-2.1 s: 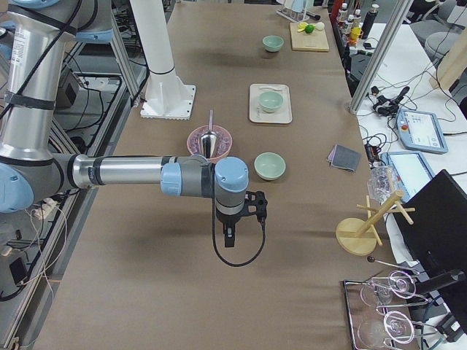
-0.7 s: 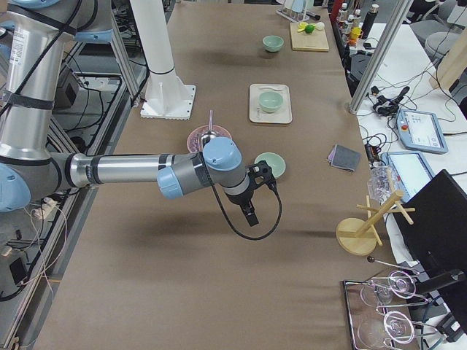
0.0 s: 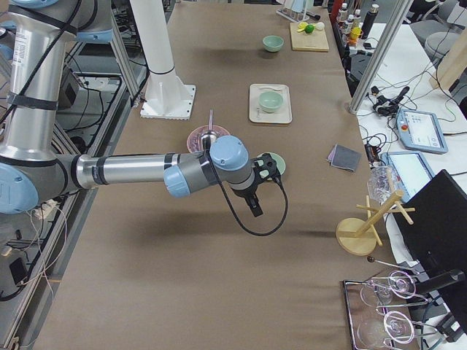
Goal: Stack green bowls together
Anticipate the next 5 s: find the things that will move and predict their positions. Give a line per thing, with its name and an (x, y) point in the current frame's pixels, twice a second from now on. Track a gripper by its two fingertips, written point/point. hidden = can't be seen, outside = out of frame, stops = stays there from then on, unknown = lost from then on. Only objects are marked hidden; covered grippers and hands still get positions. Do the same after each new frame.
green bowl: (273, 44) (273, 44) (273, 44) (273, 44) (272, 44) (272, 45) (272, 52) (272, 58) (271, 65) (270, 77) (269, 89)
robot's left gripper: outside (277, 11)/(273, 16) (277, 28)/(275, 32) (276, 37)/(275, 40) (274, 38)/(273, 40) (273, 39)/(273, 39) (275, 38)/(275, 38) (275, 38)/(275, 38) (271, 59)/(271, 59) (271, 75)/(271, 76) (269, 83)/(269, 83)

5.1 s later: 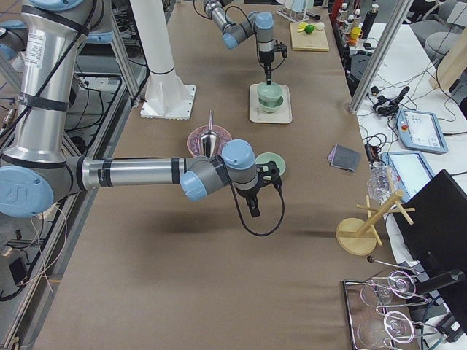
robot's left gripper: (269, 84)/(269, 84) (271, 88)/(271, 89) (271, 90)/(271, 90) (271, 90)/(271, 90) (270, 90)/(270, 90) (269, 91)/(269, 91) (269, 91)/(269, 92) (269, 81)/(270, 88) (270, 55)/(268, 62) (277, 21)/(272, 29) (276, 7)/(271, 15)
robot's right gripper: (250, 190)/(256, 212) (250, 190)/(256, 212) (250, 190)/(256, 212) (250, 190)/(256, 212) (250, 190)/(256, 212) (250, 190)/(256, 212) (250, 190)/(256, 212) (250, 190)/(256, 212) (257, 185)/(260, 206) (266, 178)/(269, 197) (267, 169)/(268, 185)

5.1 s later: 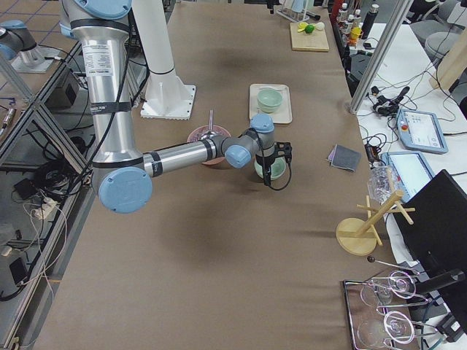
green bowl: (269, 166) (269, 165) (270, 164) (270, 163) (271, 144) (272, 122) (273, 100) (273, 95) stops
robot's left gripper: (276, 6)/(271, 14) (276, 6)/(271, 14) (276, 6)/(271, 14) (275, 6)/(270, 14) (270, 7)/(266, 15) outside outside stops
robot's right gripper: (267, 169)/(268, 185) (267, 173)/(267, 184) (268, 177)/(267, 182) (269, 176)/(269, 177) (279, 153)/(279, 154) (278, 125)/(278, 126) (272, 107)/(272, 107) (271, 99)/(271, 100) (270, 102)/(269, 103) stops

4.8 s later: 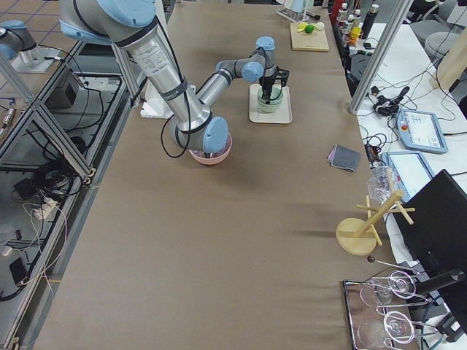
robot's right gripper: (268, 104)/(268, 104) (268, 105)/(267, 105) (268, 105)/(267, 105) (270, 100)/(267, 108) (275, 100)/(273, 112) (283, 122)/(284, 135) (280, 162)/(286, 178) (256, 209)/(263, 230) (232, 233)/(233, 258) (228, 226)/(225, 252) (229, 225)/(226, 251)

